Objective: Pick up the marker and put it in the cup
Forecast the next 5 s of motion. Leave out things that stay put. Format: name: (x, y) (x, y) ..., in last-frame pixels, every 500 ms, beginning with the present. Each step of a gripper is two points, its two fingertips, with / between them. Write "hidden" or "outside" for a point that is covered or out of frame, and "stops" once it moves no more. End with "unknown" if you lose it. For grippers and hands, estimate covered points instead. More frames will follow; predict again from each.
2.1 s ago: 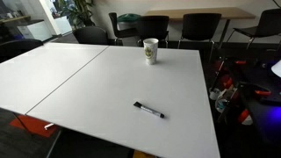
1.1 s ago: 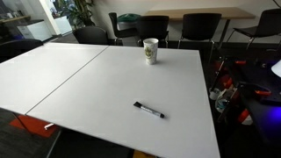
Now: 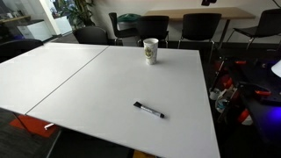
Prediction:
gripper: (204, 5)/(210, 2) (192, 30)/(193, 34) (185, 51)/(179, 62) (182, 55)/(175, 68) (177, 62)/(171, 74) (168, 74)/(160, 88) (160, 87)/(148, 103) (153, 95)/(143, 110) (148, 99)/(140, 114) (144, 102)/(138, 113) (145, 101)/(139, 113)

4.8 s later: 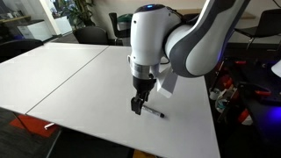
black and white marker: (149, 110) (149, 109) (147, 108) (144, 101) (139, 81) (137, 62) (135, 46) (134, 31) (137, 16) (145, 3) hidden
gripper: (145, 101)/(138, 113) (144, 103)/(140, 110) (142, 107)/(141, 110) (137, 99)/(135, 102) (133, 76)/(131, 78) (136, 61)/(133, 63) (135, 44)/(132, 46) (135, 28)/(131, 30) (139, 13)/(135, 15) outside outside

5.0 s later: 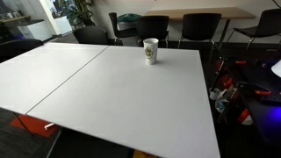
black and white marker: hidden hidden (155, 0) (154, 5) (154, 11) (154, 17) (154, 25) (151, 31) (149, 35) hidden hidden
gripper: outside outside outside outside outside (157, 9)/(153, 10) (157, 18)/(154, 18) (152, 23)/(149, 24) (148, 26)/(145, 27) (151, 28)/(142, 30) (152, 23)/(137, 26)

